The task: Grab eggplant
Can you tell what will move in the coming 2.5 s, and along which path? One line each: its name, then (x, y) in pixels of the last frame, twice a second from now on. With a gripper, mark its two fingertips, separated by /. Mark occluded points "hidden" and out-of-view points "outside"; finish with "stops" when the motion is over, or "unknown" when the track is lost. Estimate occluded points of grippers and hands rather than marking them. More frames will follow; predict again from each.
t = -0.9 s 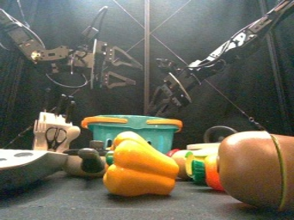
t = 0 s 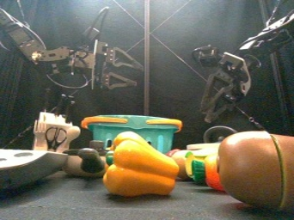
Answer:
beige dish: (210, 152) (210, 152) (210, 152) (210, 152) (213, 152) (218, 152)
right gripper: (203, 112)/(208, 122) (213, 135)/(220, 142) (223, 143)/(229, 149) (222, 152)/(227, 158) (220, 157)/(225, 163) (218, 160)/(223, 167)

